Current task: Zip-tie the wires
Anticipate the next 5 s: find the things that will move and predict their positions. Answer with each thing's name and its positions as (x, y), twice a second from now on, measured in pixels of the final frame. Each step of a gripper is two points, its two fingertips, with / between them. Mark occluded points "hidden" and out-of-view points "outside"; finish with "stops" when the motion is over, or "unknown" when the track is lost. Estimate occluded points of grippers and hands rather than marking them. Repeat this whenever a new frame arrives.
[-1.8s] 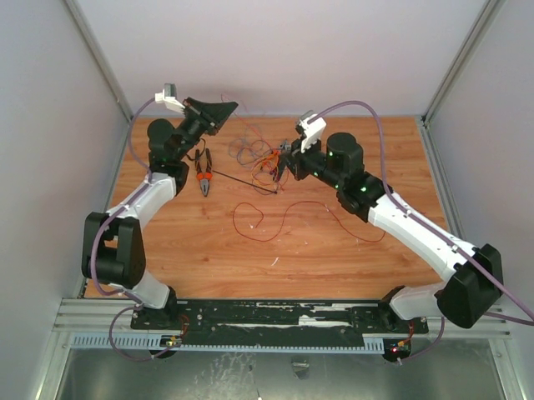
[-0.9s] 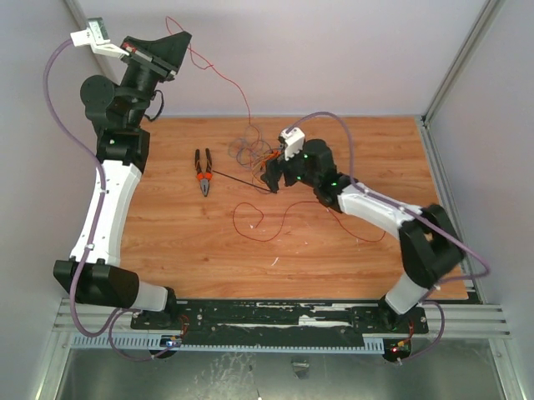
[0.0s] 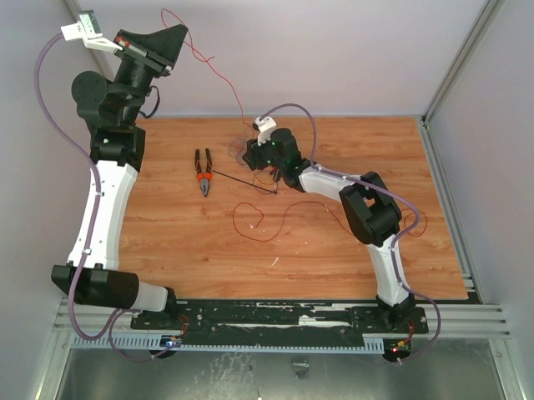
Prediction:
red wire: (214, 77) (210, 72) (206, 76) (190, 93) (195, 111) (211, 111) (224, 111) (228, 117) (260, 146) (302, 181) (333, 205)
yellow wire: (264, 169) (264, 169) (264, 122) (275, 143) (302, 150) (326, 145) (340, 148) (338, 160) stops
blue wire: (249, 151) (249, 151) (251, 142) (259, 156) (260, 162) stops
purple wire: (256, 162) (256, 162) (257, 131) (273, 149) (290, 156) (314, 152) (332, 156) (337, 166) stops
left gripper: (189, 28)/(185, 25) (179, 30)/(176, 26) (159, 54)/(156, 52) (126, 80)/(122, 78) (113, 99)/(110, 97) (112, 98)/(109, 96) (110, 96)/(106, 95) (103, 94)/(100, 93) (143, 123)/(140, 121) (196, 162)/(194, 159) (234, 190)/(231, 188)
right gripper: (251, 168)/(243, 157) (249, 153)/(246, 149) (262, 73)/(260, 70) (268, 110)/(266, 107) (301, 124)/(300, 120) (334, 126)/(332, 123) (362, 131)/(360, 128) (374, 143)/(372, 139) (395, 164)/(393, 161) (423, 188)/(421, 185) (444, 203)/(442, 200)

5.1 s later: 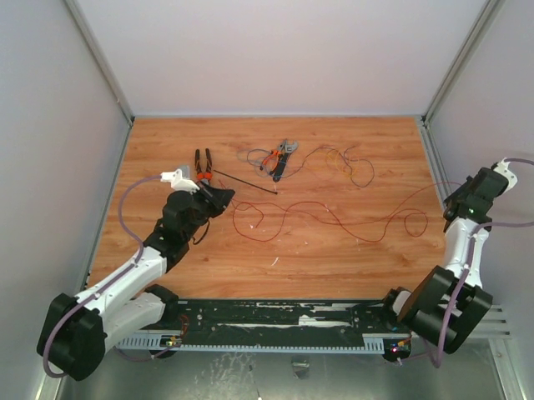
red wire: (335, 207) (330, 212) (325, 218) stops
yellow wire: (338, 160) (338, 160) (338, 160) (338, 160) (338, 160) (338, 160) (338, 160) (338, 160) (331, 106) (330, 97) (319, 92)
purple wire: (337, 166) (337, 166) (337, 166) (337, 166) (337, 166) (337, 166) (337, 166) (337, 166) (320, 142) (314, 157) (310, 164)
left gripper: (235, 193)/(233, 190) (240, 211)/(238, 208) (240, 224)/(215, 210) (237, 222)/(208, 210) (236, 208)/(204, 198) (236, 202)/(205, 192) (237, 202)/(206, 192) (239, 203)/(207, 193) (233, 148)/(198, 135) (260, 112)/(222, 97) (294, 93)/(257, 76)
right gripper: (446, 204)/(444, 201) (437, 212)/(436, 209) (439, 218)/(435, 208) (405, 188)/(420, 166) (360, 162)/(376, 133) (330, 149)/(339, 121) (330, 155)/(336, 131) (332, 157)/(333, 153) (347, 67)/(345, 63) (333, 64)/(331, 60) (320, 68)/(318, 65)

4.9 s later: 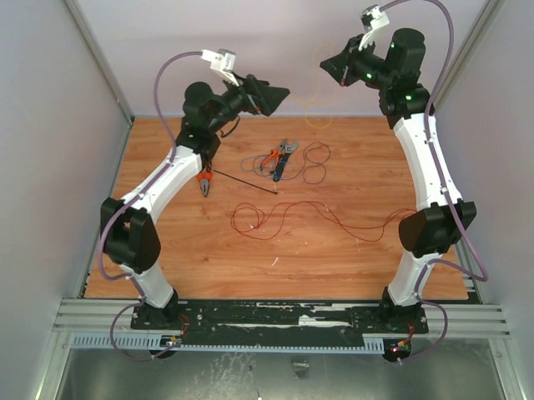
yellow wire: (317, 92) (321, 95) (315, 101) (281, 106) (275, 114) (270, 102) (261, 89) (240, 83) (247, 102) (228, 125) (215, 143)
left gripper: (290, 91)/(252, 75) (306, 94)/(279, 80) (308, 86)/(301, 81) (286, 78)/(283, 74) (278, 71)/(275, 67) (277, 71)/(275, 67) (264, 60)/(261, 57) (212, 59)/(209, 56) (209, 101)/(206, 98) (207, 118)/(204, 116) (209, 123)/(207, 119)
right gripper: (321, 67)/(320, 63) (315, 74)/(313, 71) (313, 81)/(312, 78) (332, 99)/(325, 88) (314, 147)/(300, 131) (275, 162)/(259, 148) (266, 145)/(262, 140) (296, 129)/(294, 125) (322, 116)/(317, 105) (358, 116)/(355, 105) (342, 137)/(333, 124)

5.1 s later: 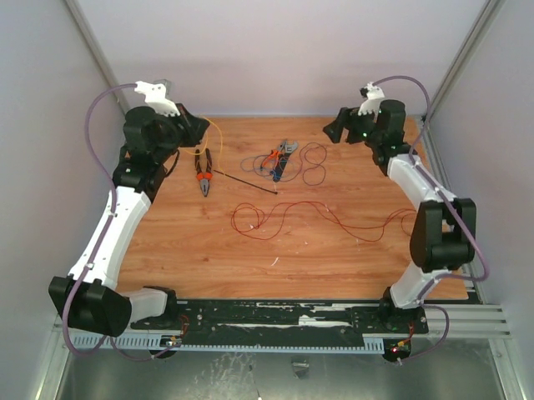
yellow wire: (212, 147) (219, 143) (214, 142) (211, 136) (208, 144) (209, 152) (232, 159) (287, 179) (302, 192) (303, 201) (304, 210)
left gripper: (210, 123)/(208, 120) (212, 122)/(210, 120) (212, 116)/(209, 114) (209, 109)/(206, 106) (207, 107)/(205, 104) (204, 107)/(201, 103) (205, 136)/(203, 134) (234, 182)/(234, 179) (246, 200)/(247, 198) (250, 209)/(252, 208) (254, 219)/(257, 218)
right gripper: (335, 143)/(324, 129) (272, 148)/(288, 125) (232, 176)/(240, 146) (216, 190)/(223, 159) (206, 200)/(214, 167) (215, 189)/(218, 178) (269, 169)/(268, 165) (345, 187)/(344, 183) (362, 199)/(362, 197) (360, 207)/(362, 205) (358, 214)/(361, 214)

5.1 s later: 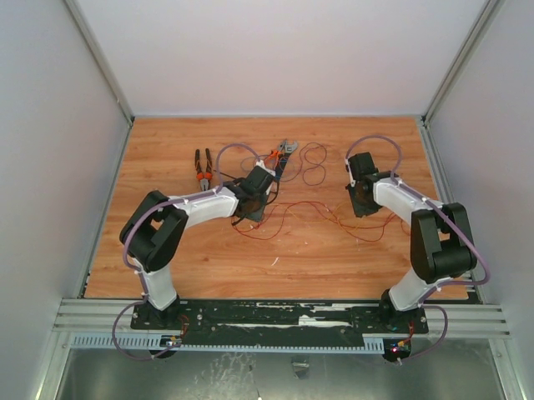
blue wire: (265, 166) (265, 166) (265, 166) (265, 166) (265, 166) (265, 166) (266, 165) (280, 146) (293, 112) (281, 103) (277, 95)
purple wire: (310, 164) (310, 164) (310, 164) (310, 164) (310, 164) (310, 164) (310, 164) (309, 157) (308, 150) (307, 156) (306, 157)
left gripper: (255, 221)/(259, 221) (253, 215)/(263, 217) (252, 208)/(268, 213) (253, 208)/(266, 198) (247, 196)/(245, 166) (236, 179)/(216, 154) (235, 179)/(213, 153) (236, 163)/(211, 136) (248, 131)/(220, 107) (272, 124)/(244, 101) (293, 122)/(266, 101)
right gripper: (358, 216)/(361, 216) (355, 209)/(365, 207) (351, 203)/(369, 198) (342, 199)/(362, 195) (321, 184)/(339, 179) (293, 169)/(306, 165) (286, 162)/(293, 161) (296, 134)/(298, 134) (301, 101)/(301, 99) (289, 89)/(288, 86) (287, 76)/(286, 73)

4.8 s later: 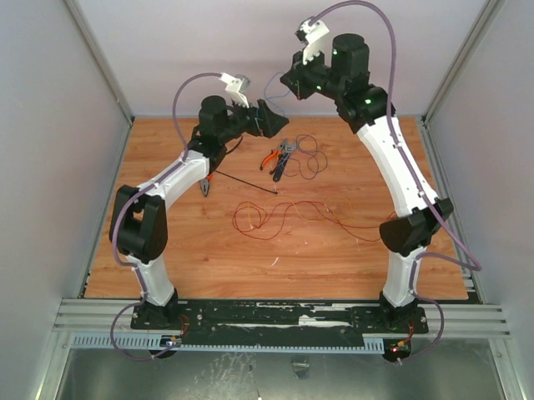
blue wire: (275, 98) (281, 90) (286, 88) (303, 83) (306, 123) (310, 167) (315, 193) (313, 202) (311, 206) (309, 208) (308, 209)
left gripper: (289, 121)/(261, 99) (302, 124)/(274, 104) (298, 128)/(274, 112) (288, 137)/(285, 134) (260, 134)/(258, 131) (247, 164)/(246, 161) (250, 192)/(250, 189) (250, 201)/(251, 198) (246, 211)/(249, 209) (239, 215)/(248, 215) (231, 209)/(246, 209)
right gripper: (281, 81)/(280, 78) (297, 66)/(296, 63) (304, 65)/(303, 62) (332, 58)/(332, 54) (357, 130)/(359, 130) (365, 185)/(368, 186) (368, 204)/(371, 204) (363, 208)/(366, 208) (364, 213)/(368, 213) (362, 217)/(374, 214) (357, 210)/(377, 205)

